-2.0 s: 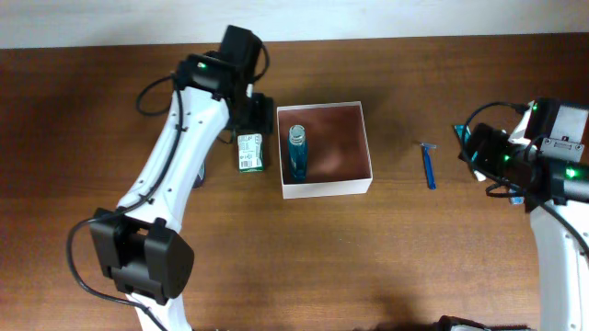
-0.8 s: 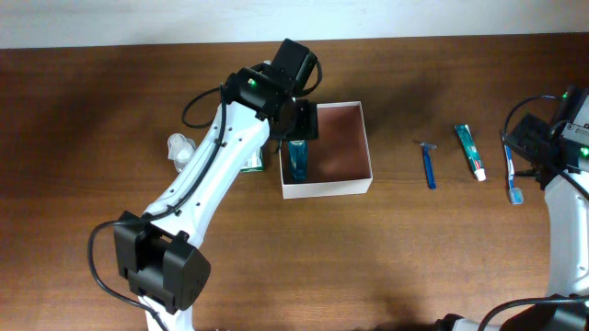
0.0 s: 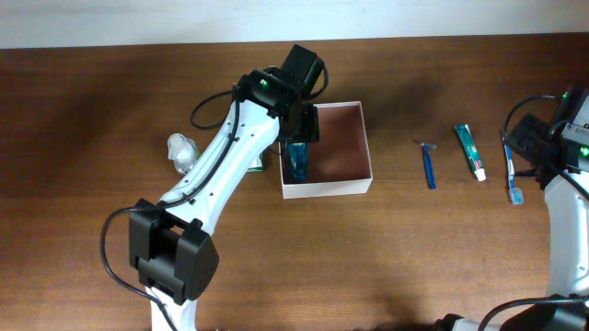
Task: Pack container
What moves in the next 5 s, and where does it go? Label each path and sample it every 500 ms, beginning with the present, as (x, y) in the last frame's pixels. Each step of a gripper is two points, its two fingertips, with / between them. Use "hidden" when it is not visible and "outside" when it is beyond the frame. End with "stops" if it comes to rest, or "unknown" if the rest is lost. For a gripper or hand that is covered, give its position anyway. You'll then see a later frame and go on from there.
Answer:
blue mouthwash bottle: (297, 154) (297, 154) (297, 154) (297, 154) (297, 154) (298, 151) (296, 131) (288, 125) stops
robot's left gripper: (274, 135)/(308, 132) (279, 136)/(313, 134) (282, 138)/(315, 137) (285, 136)/(304, 135) (288, 136)/(301, 135) (289, 131)/(302, 130) (289, 113)/(303, 113) (275, 105)/(288, 104) (277, 107)/(290, 107) (273, 104)/(296, 104) (268, 83)/(308, 85)

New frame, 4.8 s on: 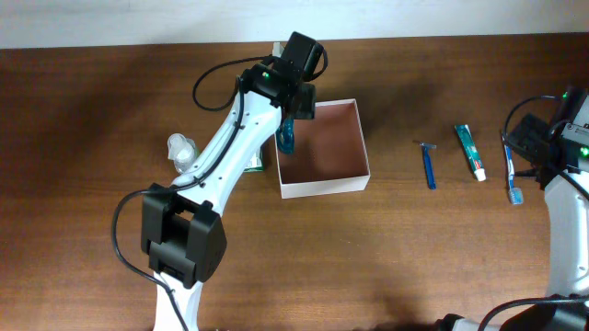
robot's left gripper: (269, 101)/(302, 102) (244, 66)/(297, 68) (160, 88)/(214, 81) (158, 130)/(208, 123) (159, 146)/(207, 141) (166, 159)/(212, 153) (167, 159)/(212, 154) (171, 159)/(216, 153) (166, 163)/(210, 155) (166, 164)/(207, 156) (177, 163)/(196, 159)

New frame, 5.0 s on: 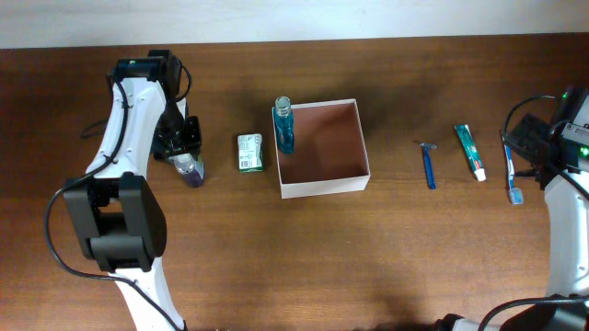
clear pump bottle with purple liquid: (186, 161) (186, 161) (186, 159) (218, 114) (243, 108) (254, 96) (257, 75) (283, 64) (324, 80) (328, 104) (320, 119)
robot's left gripper: (177, 163)/(196, 159) (177, 164)/(196, 160) (177, 158)/(196, 154) (205, 110)/(226, 108) (244, 98)/(265, 99) (244, 89)/(265, 89) (231, 62)/(254, 62) (272, 51)/(295, 53) (318, 67)/(341, 71) (317, 93)/(338, 94) (307, 108)/(327, 109)

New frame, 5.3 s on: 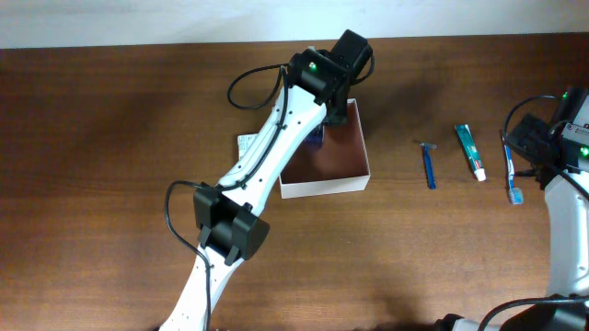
clear pump bottle with purple liquid: (316, 126) (314, 130) (309, 131) (308, 131) (307, 134) (306, 139) stops
robot's left gripper: (306, 113)/(326, 113) (306, 116)/(325, 116) (300, 117)/(319, 117) (299, 116)/(318, 117) (295, 115)/(320, 116) (302, 99)/(332, 100) (273, 45)/(324, 44) (166, 57)/(217, 42) (198, 107)/(243, 98) (212, 144)/(254, 139) (221, 152)/(261, 148)

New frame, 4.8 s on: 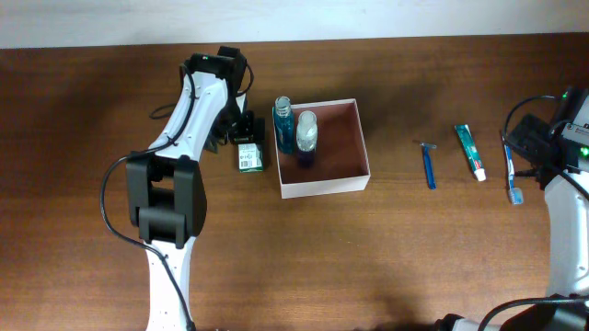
green and white soap box: (250, 153) (250, 153) (250, 153) (250, 153) (250, 153) (250, 153) (250, 153) (250, 153) (248, 153) (245, 154) (251, 101)
robot's left gripper: (219, 151)/(260, 148) (222, 156)/(262, 152) (228, 155)/(268, 152) (227, 156)/(267, 152) (228, 155)/(267, 151) (227, 157)/(266, 152) (227, 156)/(267, 152) (227, 160)/(266, 156) (232, 160)/(260, 157) (238, 159)/(255, 157) (209, 91)/(228, 86)

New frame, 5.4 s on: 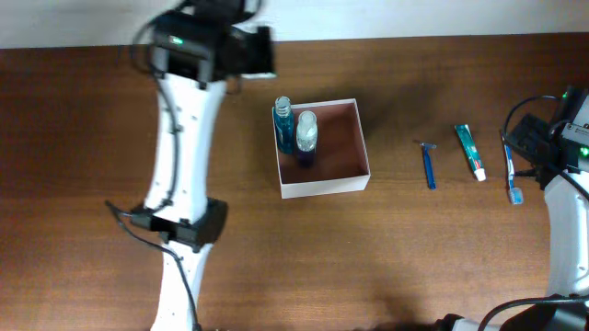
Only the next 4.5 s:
green and white soap box: (257, 60) hidden (344, 155) (335, 160) (325, 165) (319, 169) (319, 171) stops
robot's left gripper: (247, 55)/(271, 53) (344, 99)/(365, 113) (341, 145)/(353, 163) (323, 148)/(333, 166) (312, 151)/(321, 169) (309, 157)/(318, 175) (305, 155)/(317, 178) (305, 155)/(316, 178) (310, 156)/(321, 179) (309, 93)/(342, 136)

